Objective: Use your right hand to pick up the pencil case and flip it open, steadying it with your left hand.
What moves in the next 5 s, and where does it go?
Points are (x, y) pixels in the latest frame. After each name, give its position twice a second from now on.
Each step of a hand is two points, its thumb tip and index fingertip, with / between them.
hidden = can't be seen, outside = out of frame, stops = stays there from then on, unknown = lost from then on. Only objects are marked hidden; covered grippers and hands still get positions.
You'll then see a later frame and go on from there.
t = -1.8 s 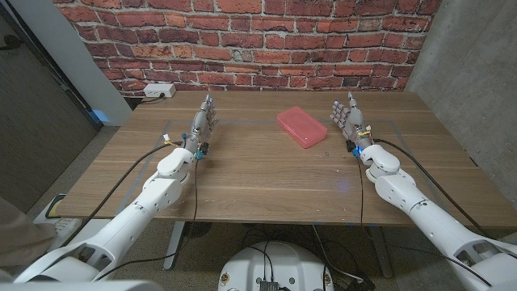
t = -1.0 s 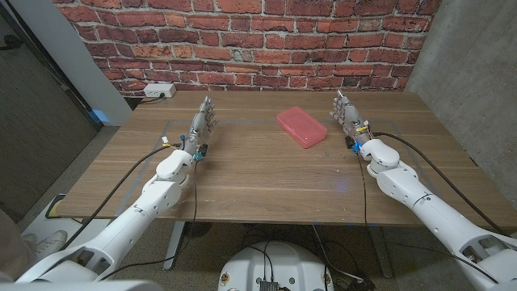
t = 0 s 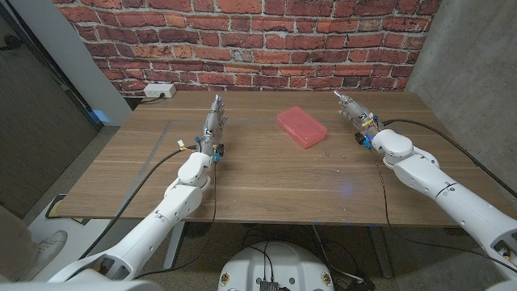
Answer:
left robot hand: (217, 95)/(221, 99) (214, 93)/(219, 96) (211, 91)/(217, 94) stops
right robot hand: (334, 91)/(339, 102) (325, 95)/(335, 98) (316, 98)/(331, 94) (306, 101)/(326, 91) (303, 104)/(324, 91) (301, 107)/(322, 92) (297, 110)/(319, 94) (294, 113)/(316, 97) (291, 118)/(313, 101) (287, 120)/(312, 102) (285, 120)/(310, 102)

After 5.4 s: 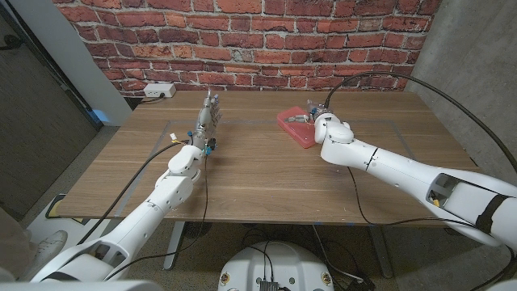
pink translucent pencil case: (301, 127) (301, 127) (301, 127) (301, 127) (301, 127) (301, 127) (303, 126) (305, 120) (305, 109) (304, 100) (304, 92)
left robot hand: (209, 91)/(217, 95) (207, 91)/(215, 95) (207, 91)/(214, 95) (207, 90)/(214, 95) (208, 90)/(215, 95) (208, 90)/(216, 95) (209, 90)/(216, 95) (211, 89)/(218, 94) (213, 89)/(221, 93) (219, 88)/(226, 92) (229, 81)/(235, 86)
right robot hand: (284, 120)/(309, 102) (284, 122)/(308, 105) (284, 124)/(306, 108) (284, 126)/(305, 109) (285, 130)/(304, 110) (287, 131)/(304, 108) (291, 129)/(309, 105) (295, 122)/(312, 98) (295, 110)/(313, 86) (294, 100)/(313, 76) (295, 92)/(314, 68)

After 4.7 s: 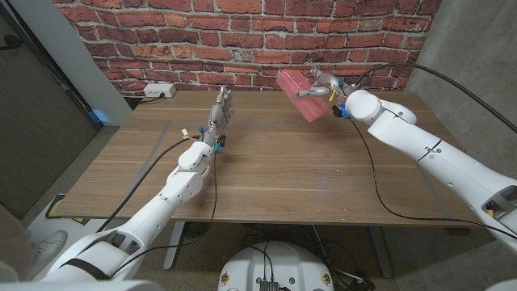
pink translucent pencil case: (303, 95) (305, 88) (302, 84) (299, 80) (293, 79) (288, 78) (286, 77) (286, 77) (286, 78) (284, 79) (282, 80)
left robot hand: (222, 86)/(229, 91) (234, 76)/(241, 82) (242, 74)/(248, 78) (250, 72)/(255, 75) (256, 69)/(259, 72) (259, 68)/(264, 72) (263, 70)/(268, 73) (265, 71)/(270, 75) stops
right robot hand: (293, 95)/(312, 71) (297, 89)/(316, 65) (294, 85)/(312, 60) (291, 81)/(309, 55) (287, 81)/(303, 54) (283, 80)/(297, 51) (281, 80)/(296, 50) (280, 80)/(295, 49) (280, 80)/(294, 50) stops

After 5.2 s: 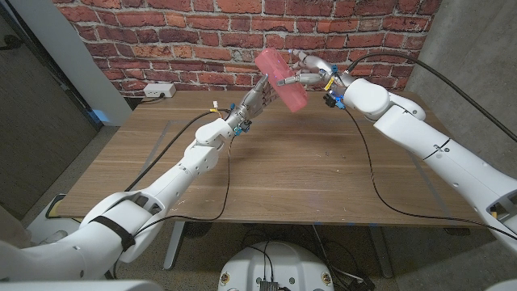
left robot hand: (267, 74)/(273, 78) (271, 75)/(273, 80) (271, 75)/(274, 80) (272, 76)/(274, 81) stops

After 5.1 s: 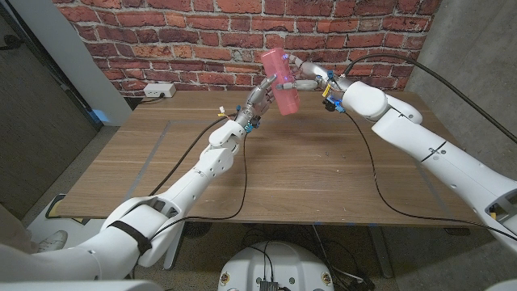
left robot hand: (275, 74)/(275, 81) (276, 74)/(276, 81) (276, 73)/(276, 80) (273, 71)/(276, 79) (268, 70)/(274, 78) (262, 73)/(272, 79) (259, 75)/(271, 80) (259, 74)/(271, 79) stops
right robot hand: (276, 86)/(284, 56) (278, 86)/(286, 57) (279, 86)/(286, 58) (280, 86)/(286, 58) (281, 85)/(286, 57) (282, 83)/(289, 56) (284, 80)/(292, 55) (287, 75)/(296, 50) (287, 70)/(298, 47) (285, 68)/(296, 49) (281, 69)/(292, 56)

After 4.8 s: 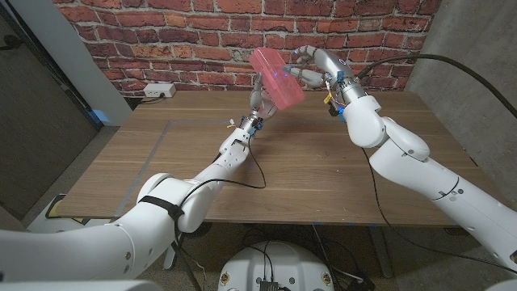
right robot hand: (284, 68)/(294, 51) (279, 71)/(290, 59) (277, 72)/(291, 61) (276, 74)/(293, 62) (273, 78)/(291, 66) (271, 80)/(289, 68) (271, 81)/(286, 70) (271, 83)/(285, 70) (271, 83)/(285, 70) (274, 82)/(285, 69) (276, 82)/(286, 69)

